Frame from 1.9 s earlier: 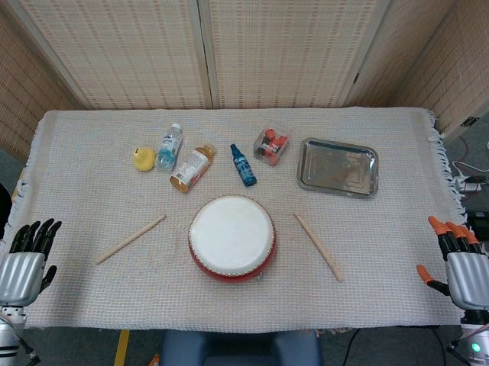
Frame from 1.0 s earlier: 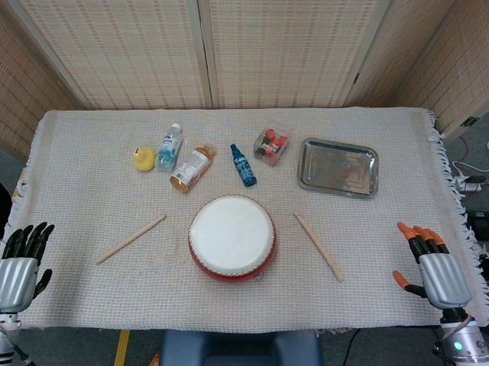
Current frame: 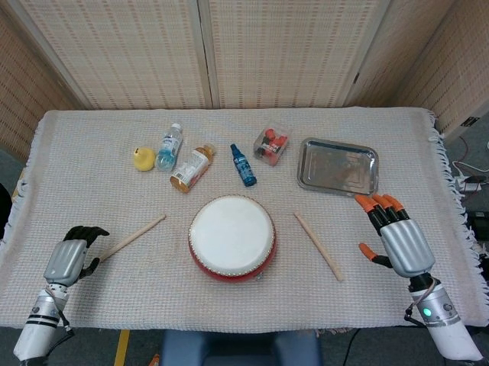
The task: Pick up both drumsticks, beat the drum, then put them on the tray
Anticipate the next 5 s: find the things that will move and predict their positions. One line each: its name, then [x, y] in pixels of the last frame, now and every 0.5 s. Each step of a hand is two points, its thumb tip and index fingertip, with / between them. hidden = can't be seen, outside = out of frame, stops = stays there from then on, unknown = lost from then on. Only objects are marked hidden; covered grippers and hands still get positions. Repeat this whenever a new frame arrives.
wooden drumstick: [131, 239] [131, 239] [134, 248] [132, 264] [123, 274] [124, 272] [125, 271] [125, 271] [125, 270] stops
left robot hand: [98, 259]/[109, 234] [112, 262]/[121, 230] [113, 262]/[122, 244] [109, 265]/[118, 257] [102, 266]/[109, 262] [112, 272]/[121, 262] [127, 281]/[139, 269] [130, 280]/[140, 273] stops
right robot hand: [361, 245]/[355, 196] [376, 246]/[375, 196] [380, 245]/[382, 194] [381, 245]/[385, 195] [382, 247]/[386, 196] stops

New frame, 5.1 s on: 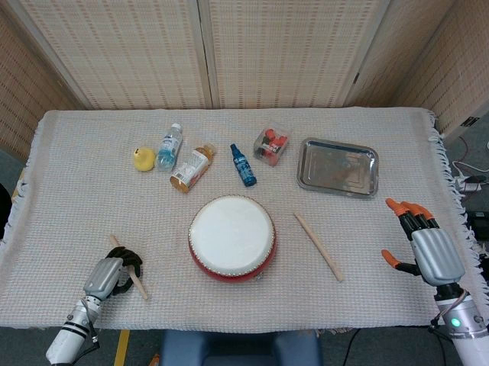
wooden drumstick: [128, 267] [117, 259] [102, 250] [101, 246] [99, 242] [108, 239] [118, 239] [117, 242] [114, 244] [109, 246] [109, 246]
left robot hand: [133, 278]/[139, 275] [119, 265]/[128, 252] [102, 252]/[118, 243] [98, 247]/[114, 236] [96, 242]/[113, 224] [109, 242]/[122, 226] [122, 241]/[126, 231] [128, 246]/[125, 235] [136, 254]/[127, 244] [140, 261]/[130, 250] [142, 265]/[131, 255]
right robot hand: [383, 251]/[387, 200] [382, 253]/[386, 201] [382, 255]/[386, 203] [384, 254]/[390, 203] [388, 253]/[394, 202] [390, 252]/[397, 201] stops

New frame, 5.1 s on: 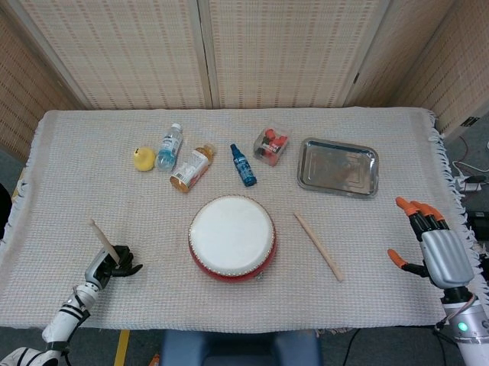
wooden drumstick: [109, 246] [109, 246] [109, 244] [107, 245] [109, 243] [116, 236] [121, 236] [120, 237] [118, 237] [116, 237] [114, 237]
wooden drumstick: [319, 246] [319, 246] [319, 246] [319, 246] [319, 246] [318, 246] [317, 244] [323, 244] [329, 244] stops
left robot hand: [142, 265]/[131, 255] [138, 260]/[129, 258] [133, 256]/[125, 257] [128, 254]/[121, 255] [118, 249]/[116, 244] [111, 246]/[119, 231] [115, 244]/[125, 230] [115, 245]/[124, 231] [113, 246]/[123, 231] [111, 246]/[121, 232] [109, 246]/[118, 233]
right robot hand: [389, 250]/[397, 198] [389, 250]/[397, 198] [388, 251]/[396, 199] [386, 254]/[392, 203] [372, 265]/[371, 215] [342, 273]/[335, 227] [329, 268]/[322, 226] [341, 258]/[334, 218] [331, 251]/[325, 222] [312, 248]/[306, 232] [309, 245]/[305, 234]

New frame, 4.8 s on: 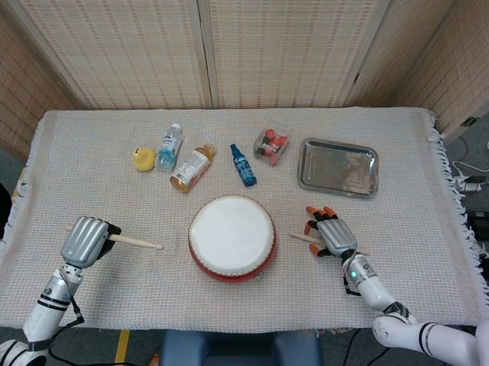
wooden drumstick: [329, 244] [328, 241] [327, 234] [334, 227] [341, 225] [348, 228] [354, 234] [354, 238] [351, 240] [349, 243] [344, 244]
right robot hand: [310, 245]/[306, 233] [308, 245]/[305, 236] [310, 237]/[307, 229] [335, 223]/[331, 212] [347, 219]/[334, 211] [353, 219]/[333, 216] [357, 226]/[335, 228] [350, 239]/[333, 240] [341, 249]/[330, 254] [337, 250]/[330, 262] [332, 251]/[325, 259]

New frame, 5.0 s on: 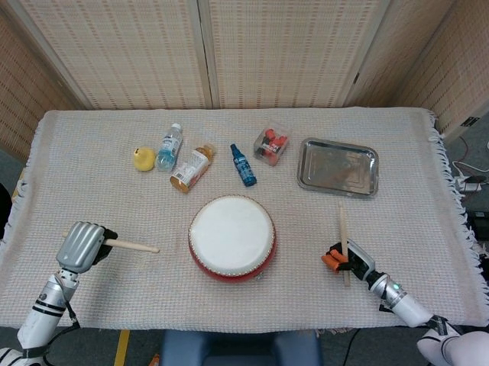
wooden drumstick: [111, 242] [112, 242] [130, 239] [155, 233] [165, 226] [167, 225] [168, 225] [166, 221] [163, 218] [176, 231] [165, 217]
wooden drumstick: [344, 244] [338, 243] [327, 228] [302, 211] [285, 212] [281, 210] [282, 208] [285, 214] [287, 219] [280, 210] [285, 216]
left robot hand: [107, 252]/[115, 236] [108, 252]/[117, 236] [124, 247]/[134, 233] [148, 240]/[158, 228] [157, 233]/[168, 221] [160, 231]/[170, 219] [161, 231]/[171, 219] [158, 230]/[169, 216] [155, 226]/[166, 213] [170, 236]/[178, 224] [157, 226]/[167, 211]
right robot hand: [332, 251]/[325, 259] [329, 251]/[327, 260] [324, 235]/[326, 242] [306, 215]/[309, 222] [291, 214]/[293, 213] [288, 212]/[290, 212] [288, 211]/[291, 212] [290, 217]/[292, 216] [292, 222]/[294, 221] [287, 214]/[291, 217] [290, 219]/[293, 220]

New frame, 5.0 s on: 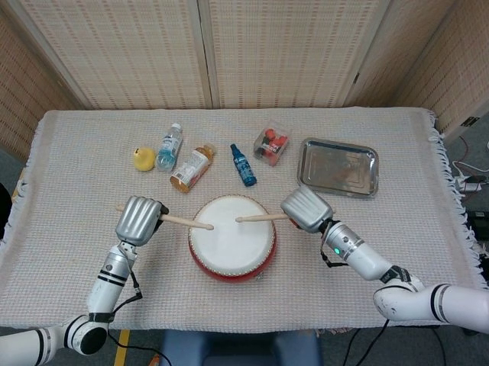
wooden drumstick: [165, 217] [172, 222] [176, 228] [157, 214] [142, 210] [130, 212] [115, 210] [105, 209] [103, 209] [111, 210] [154, 212]
wooden drumstick: [285, 216] [287, 217] [284, 210] [289, 218] [309, 199] [343, 173] [350, 169] [347, 167] [343, 161] [342, 158] [342, 157]
left robot hand: [157, 226]/[167, 211] [165, 230]/[174, 216] [169, 234]/[179, 221] [151, 222]/[160, 208] [136, 220]/[145, 204] [125, 221]/[132, 206] [111, 220]/[118, 203] [102, 220]/[109, 203] [101, 220]/[107, 203] [108, 220]/[115, 204] [147, 220]/[157, 206]
right robot hand: [290, 219]/[293, 220] [293, 220]/[296, 223] [290, 214]/[293, 217] [295, 222]/[298, 224] [311, 204]/[315, 208] [345, 179]/[348, 184] [351, 173]/[354, 177] [350, 176]/[352, 159] [348, 183]/[348, 141] [341, 179]/[339, 132] [309, 200]/[300, 142]

